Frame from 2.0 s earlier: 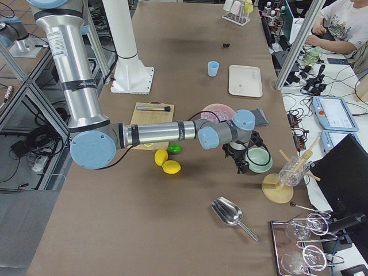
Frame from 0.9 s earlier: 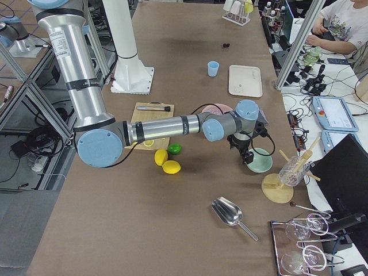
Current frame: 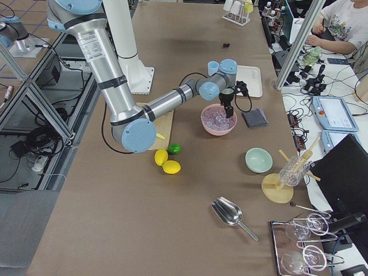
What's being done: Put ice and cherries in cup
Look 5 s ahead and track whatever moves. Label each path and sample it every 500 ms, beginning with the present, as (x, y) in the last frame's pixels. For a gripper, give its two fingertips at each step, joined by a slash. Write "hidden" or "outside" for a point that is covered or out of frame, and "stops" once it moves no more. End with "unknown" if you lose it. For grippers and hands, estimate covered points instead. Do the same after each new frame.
robot's left gripper: outside/(217, 2) outside/(216, 2) outside/(216, 2) outside/(219, 3) (222, 1)/(219, 7) (222, 3)/(218, 8) stops
robot's right gripper: (222, 106)/(228, 117) (215, 106)/(220, 117) (214, 108)/(218, 119) (212, 117)/(216, 128) (212, 113)/(215, 124) (209, 115)/(212, 125) (206, 120)/(209, 129) (206, 121)/(208, 129) (207, 122)/(209, 127) stops

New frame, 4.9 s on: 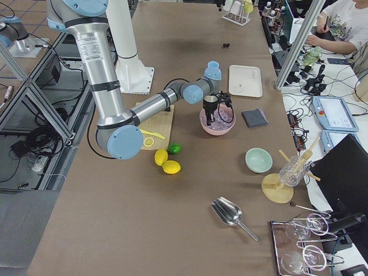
clear ice cube: (213, 127) (214, 127) (214, 127) (214, 128) (214, 128) (214, 128) (214, 127) (213, 127) (213, 125) (214, 121) (218, 102)
robot's right gripper: (208, 124)/(209, 125) (210, 120)/(213, 125) (210, 119)/(214, 129) (211, 121)/(214, 130) (211, 122)/(215, 130) (211, 123)/(215, 130) (212, 125)/(214, 128) (213, 125)/(214, 127) (212, 125)/(214, 128) (212, 122)/(213, 124) (217, 104)/(218, 106)

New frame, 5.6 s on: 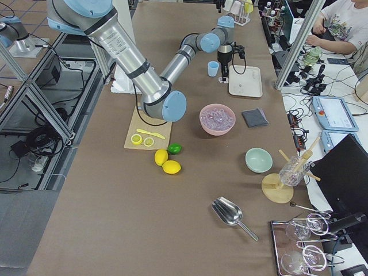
clear ice cube: (224, 80) (220, 72) (216, 65) (213, 60) hidden hidden hidden hidden hidden hidden hidden
robot's right gripper: (223, 79)/(224, 82) (225, 62)/(225, 65) (218, 59)/(218, 61) (213, 59)/(213, 61) (214, 61)/(214, 63) (215, 61)/(215, 63) (216, 58)/(217, 64) (226, 57)/(228, 65) (219, 89)/(224, 99) (211, 109)/(216, 120) (208, 113)/(213, 125)

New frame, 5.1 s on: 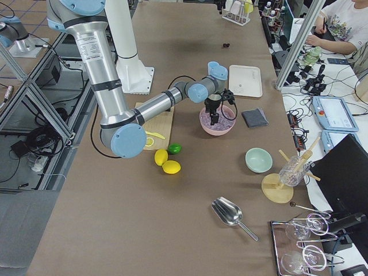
clear ice cube: (205, 121) (205, 121) (205, 121) (205, 121) (204, 121) (204, 120) (207, 114) (215, 93) (224, 65) (226, 60) (224, 59)
robot's left gripper: (223, 8)/(220, 14) (224, 8)/(220, 14) (224, 8)/(221, 14) (224, 8)/(221, 14) (224, 8)/(221, 14) (224, 9)/(220, 14) (224, 9)/(220, 14) (224, 9)/(221, 15) (224, 16)/(221, 21) (226, 25)/(223, 30) (226, 29)/(223, 34)
robot's right gripper: (207, 113)/(212, 124) (203, 114)/(208, 125) (203, 114)/(206, 122) (202, 116)/(205, 122) (203, 117)/(205, 122) (203, 118)/(205, 121) (204, 115)/(206, 118) (214, 92)/(215, 96) (225, 62)/(226, 66) (229, 54)/(230, 57) (220, 57)/(221, 60)

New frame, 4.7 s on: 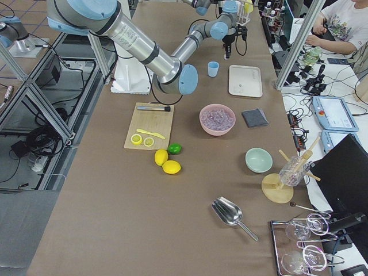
clear ice cube: (227, 57) (222, 60) (217, 63) (213, 66) hidden hidden hidden hidden hidden hidden hidden
robot's left gripper: (226, 27)/(223, 32) (226, 30)/(223, 35) (226, 31)/(223, 36) (228, 35)/(225, 40) (228, 39)/(225, 45) (226, 41)/(223, 47) (226, 43)/(224, 46) (226, 43)/(225, 45) (227, 42)/(227, 43) (232, 38)/(231, 39) (226, 46)/(226, 46)
robot's right gripper: (226, 55)/(226, 58) (218, 59)/(218, 61) (214, 62)/(215, 65) (214, 58)/(215, 66) (219, 56)/(222, 66) (219, 99)/(226, 112) (222, 134)/(233, 150) (222, 159)/(234, 177) (218, 174)/(230, 193) (222, 175)/(234, 193) (224, 169)/(236, 187)

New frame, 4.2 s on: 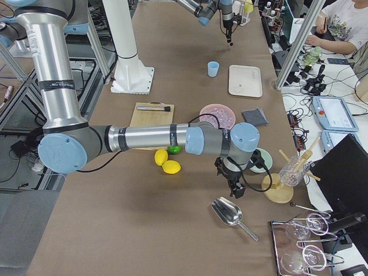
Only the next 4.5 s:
pair of dark cherries: (231, 43) (227, 47) (223, 53) (215, 61) hidden hidden hidden hidden hidden hidden
robot's left gripper: (229, 40)/(229, 41) (230, 39)/(230, 40) (221, 51)/(220, 52) (214, 58)/(214, 59) (213, 59)/(212, 61) (219, 49)/(217, 55) (231, 19)/(228, 25) outside/(227, 3) outside outside
robot's right gripper: (220, 175)/(232, 194) (222, 173)/(235, 192) (224, 167)/(236, 185) (223, 167)/(236, 185) (222, 168)/(234, 186) (222, 169)/(233, 186) (220, 170)/(231, 188) (219, 171)/(230, 189) (220, 170)/(232, 187) (222, 168)/(234, 186)

